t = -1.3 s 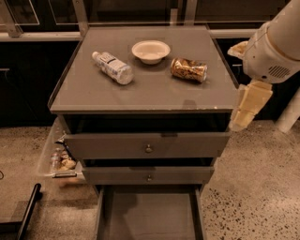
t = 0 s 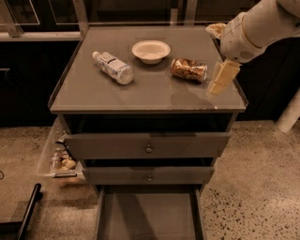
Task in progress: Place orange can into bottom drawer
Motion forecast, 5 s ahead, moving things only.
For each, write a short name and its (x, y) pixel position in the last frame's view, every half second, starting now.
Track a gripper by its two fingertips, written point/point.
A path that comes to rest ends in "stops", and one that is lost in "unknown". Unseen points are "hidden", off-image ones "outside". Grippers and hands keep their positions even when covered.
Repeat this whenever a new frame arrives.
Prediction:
robot gripper: (210, 96)/(206, 29) (202, 91)/(199, 28) (195, 90)/(193, 35) (189, 89)/(188, 41) (186, 88)/(185, 45) (185, 88)/(184, 47) (183, 85)/(183, 52) (180, 80)/(180, 58) (179, 78)/(179, 60) (179, 78)/(179, 61) (180, 80)/(179, 61)

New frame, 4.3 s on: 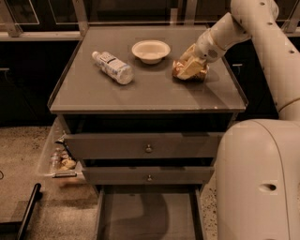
orange can: (190, 71) (191, 72) (192, 73) (193, 79) (193, 94) (194, 109) (188, 124) (185, 130) (180, 145) (174, 156) (172, 166)
robot gripper: (179, 77)/(179, 60) (180, 80)/(179, 61) (180, 82)/(179, 61) (181, 89)/(180, 66) (182, 105)/(180, 80) (182, 121)/(180, 95) (176, 137)/(176, 110) (174, 143)/(174, 117) (169, 158)/(170, 132) (165, 169)/(166, 142) (164, 178)/(165, 153)

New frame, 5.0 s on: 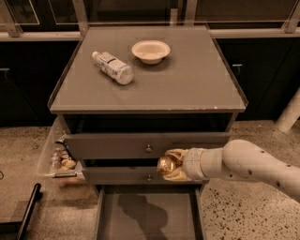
orange can: (172, 166) (169, 170) (162, 181) (163, 190) (161, 196) (159, 200) (156, 204) (156, 208) (160, 211) (163, 214) (163, 214)
robot gripper: (164, 178)/(165, 153) (161, 181)/(163, 157) (156, 192)/(158, 169) (156, 200)/(159, 179) (154, 205)/(158, 185) (151, 209)/(155, 190) (149, 213)/(153, 194) (149, 216)/(154, 198) (153, 220)/(156, 202) (155, 222)/(158, 204) (155, 222)/(158, 205)

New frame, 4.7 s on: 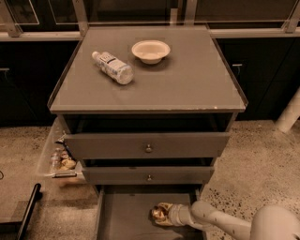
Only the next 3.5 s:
robot gripper: (155, 222)/(158, 204) (155, 223)/(158, 205) (157, 229)/(162, 200) (158, 236)/(165, 195) (164, 238)/(172, 196) (173, 238)/(180, 198) (182, 238)/(188, 196) (188, 238)/(192, 191)

